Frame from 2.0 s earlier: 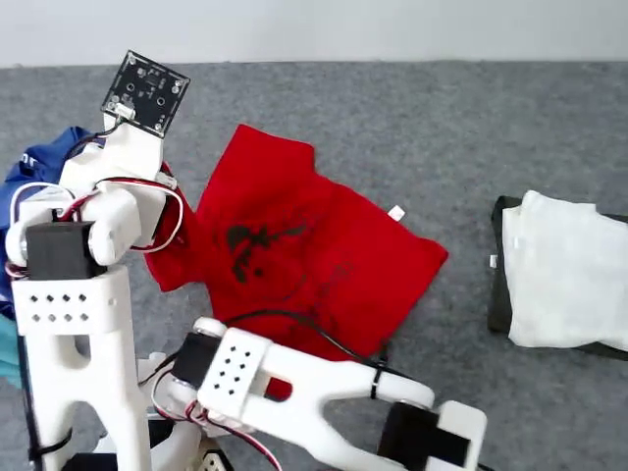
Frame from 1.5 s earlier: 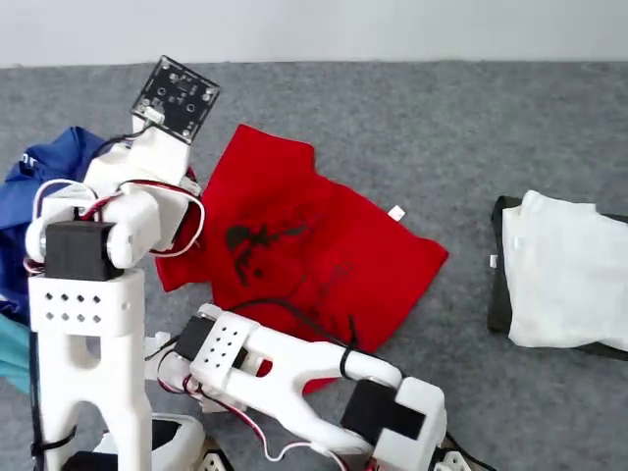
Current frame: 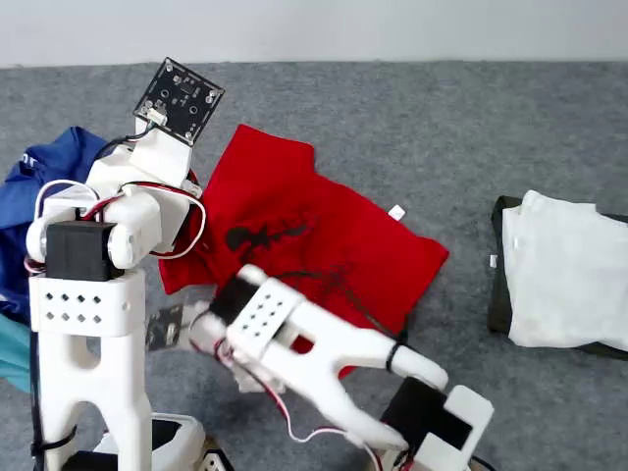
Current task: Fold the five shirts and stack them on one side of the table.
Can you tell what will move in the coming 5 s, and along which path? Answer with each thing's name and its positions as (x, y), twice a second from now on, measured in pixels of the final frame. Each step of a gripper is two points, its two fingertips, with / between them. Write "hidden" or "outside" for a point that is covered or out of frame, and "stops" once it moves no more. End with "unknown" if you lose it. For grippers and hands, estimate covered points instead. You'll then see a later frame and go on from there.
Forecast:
red t-shirt: (299, 250) (299, 250) (299, 250) (299, 249) (300, 247) (299, 240) (304, 228) (313, 225) (320, 224) (324, 225) (328, 226)
left gripper: (180, 182)/(187, 184) (180, 182)/(187, 185) (180, 182)/(187, 185) (180, 183)/(187, 185) (180, 185)/(187, 188) (181, 190)/(188, 193) (161, 195)/(169, 199) (160, 196)/(168, 200) (163, 188)/(170, 192) (172, 167)/(179, 171) (181, 146)/(189, 149)
right gripper: (274, 353)/(280, 336) (277, 350)/(282, 336) (280, 347)/(285, 337) (284, 344)/(287, 338) (305, 314)/(310, 308) (353, 275)/(359, 270) (453, 245)/(461, 242) (485, 221)/(494, 218) (499, 198)/(508, 196) (488, 178)/(496, 176) (476, 157)/(484, 156)

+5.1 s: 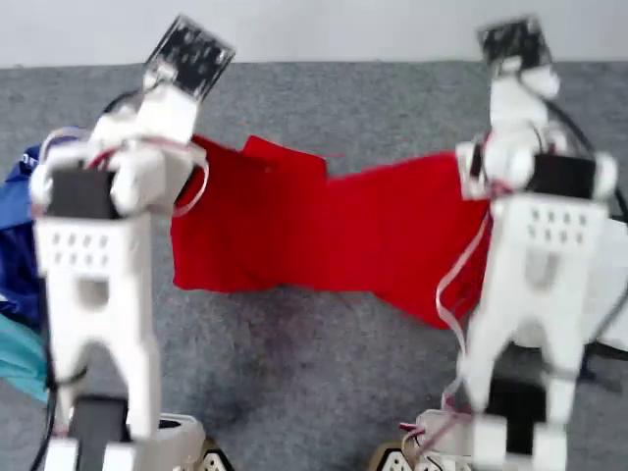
red t-shirt: (329, 226) (319, 118) (314, 118) (318, 160) (329, 203) (347, 237) (341, 253) (329, 253) (322, 260) (322, 272) (323, 271)
left gripper: (182, 141)/(190, 145) (171, 0)/(179, 3) (188, 5)/(196, 9) (185, 60)/(193, 64) (173, 173)/(181, 177) (174, 259)/(182, 263) (160, 281)/(167, 288) (147, 290)/(156, 299) (134, 289)/(144, 298) (192, 244)/(200, 250) (232, 185)/(238, 189)
right gripper: (474, 153)/(482, 152) (474, 10)/(482, 9) (481, 31)/(489, 30) (465, 158)/(471, 157) (462, 221)/(469, 218) (486, 287)/(492, 284) (480, 321)/(487, 319) (493, 299)/(500, 298) (494, 296)/(501, 295) (477, 299)/(485, 298) (472, 270)/(480, 269)

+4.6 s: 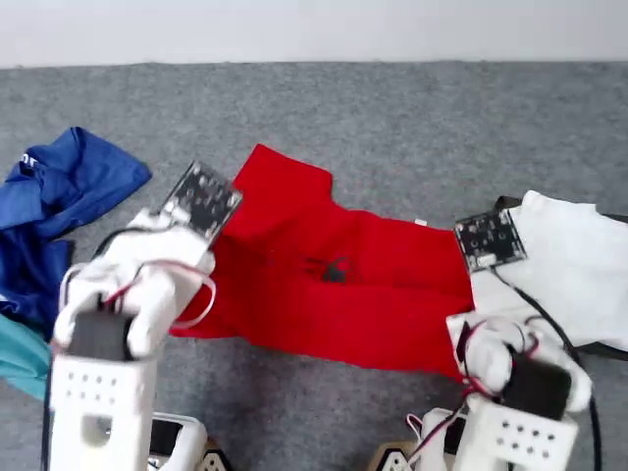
red t-shirt: (322, 275) (324, 270) (326, 262) (329, 259) (332, 257) stops
left gripper: (204, 235)/(211, 240) (239, 173)/(245, 177) (266, 156)/(272, 160) (273, 151)/(278, 154) (275, 153)/(281, 157) (273, 155)/(280, 159) (268, 149)/(281, 158) (261, 146)/(281, 160) (250, 149)/(271, 162) (199, 188)/(218, 195) (187, 255)/(211, 264)
right gripper: (474, 299)/(482, 298) (472, 263)/(480, 262) (470, 249)/(477, 248) (468, 243)/(476, 242) (470, 239)/(478, 238) (469, 239)/(478, 238) (464, 237)/(482, 235) (451, 243)/(475, 239) (444, 254)/(469, 248) (458, 256)/(482, 250) (460, 260)/(485, 254)

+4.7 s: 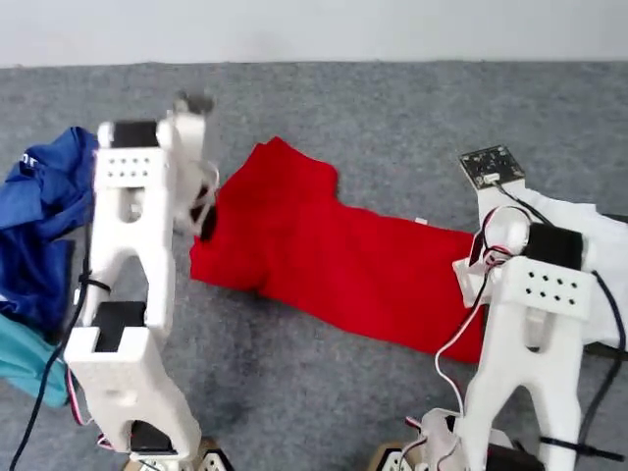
red t-shirt: (333, 255) (333, 256) (329, 257) (328, 256) (327, 255) (327, 256) (327, 257) (331, 266) (329, 289) stops
left gripper: (190, 232)/(207, 240) (185, 271)/(213, 280) (190, 273)/(197, 277) (187, 268)/(194, 272) (184, 263)/(191, 267) (183, 266)/(190, 270) (183, 274)/(190, 278) (184, 279)/(190, 283) (184, 330)/(191, 334) (176, 325)/(192, 333) (162, 320)/(184, 329)
right gripper: (459, 259)/(484, 253) (461, 261)/(486, 255) (461, 264)/(486, 258) (451, 292)/(475, 286) (441, 320)/(465, 314) (438, 334)/(457, 329) (439, 340)/(449, 337) (463, 355)/(470, 353) (459, 370)/(466, 368) (461, 368)/(476, 364) (463, 367)/(484, 361)

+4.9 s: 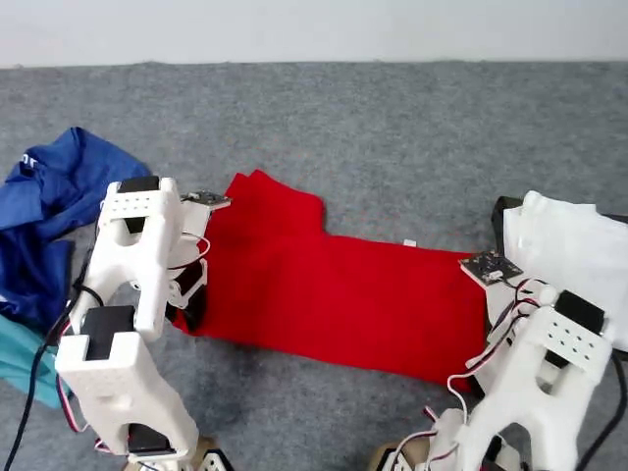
left gripper: (171, 321)/(192, 332) (129, 315)/(150, 320) (174, 228)/(194, 235) (199, 211)/(221, 217) (223, 194)/(248, 200) (244, 180)/(269, 186) (249, 180)/(266, 185) (247, 180)/(266, 186) (246, 184)/(267, 191) (243, 182)/(264, 189) (238, 177)/(259, 184)
right gripper: (463, 367)/(484, 361) (463, 365)/(486, 359) (465, 355)/(488, 349) (462, 350)/(485, 344) (459, 345)/(482, 340) stops

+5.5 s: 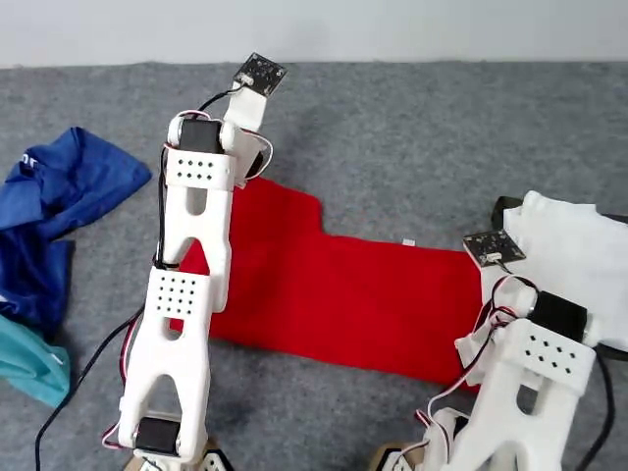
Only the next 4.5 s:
left gripper: (234, 172)/(255, 180) (236, 177)/(257, 185) (238, 182)/(259, 191) (238, 189)/(258, 199) (244, 196)/(257, 202) (250, 192)/(258, 196) (252, 209)/(259, 213) (242, 238)/(250, 242) (218, 256)/(233, 261) (200, 264)/(219, 271)

